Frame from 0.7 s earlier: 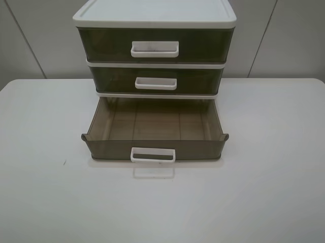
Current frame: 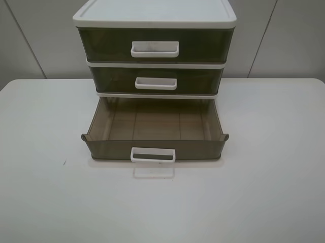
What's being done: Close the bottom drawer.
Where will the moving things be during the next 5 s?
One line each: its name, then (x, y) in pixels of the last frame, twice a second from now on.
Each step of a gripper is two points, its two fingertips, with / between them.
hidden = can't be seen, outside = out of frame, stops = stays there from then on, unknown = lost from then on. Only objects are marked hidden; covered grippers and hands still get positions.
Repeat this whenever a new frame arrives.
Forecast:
black robot gripper: outside outside (306, 76)/(308, 65) (242, 99)/(244, 90) (189, 132)/(188, 125) (173, 151)/(171, 144) (152, 158)/(151, 152) (150, 157)/(148, 152) (153, 153)/(151, 148) (147, 150)/(145, 146) (150, 142)/(148, 138)

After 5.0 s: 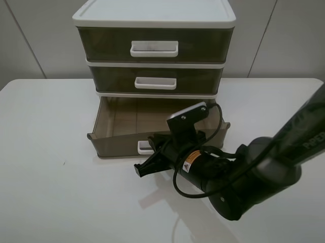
translucent olive drawer with white handle: (157, 125) (157, 118) (156, 113) (155, 110) (155, 107) (156, 106) stops
black robot gripper: (150, 142)/(149, 137) (150, 132)/(150, 128) (148, 125)/(150, 121) (146, 120)/(148, 117) (146, 117)/(148, 114) (147, 114)/(150, 111) (149, 112)/(152, 109) (152, 111)/(154, 107) (170, 116)/(172, 111) (189, 122)/(190, 115) (271, 108)/(274, 97)

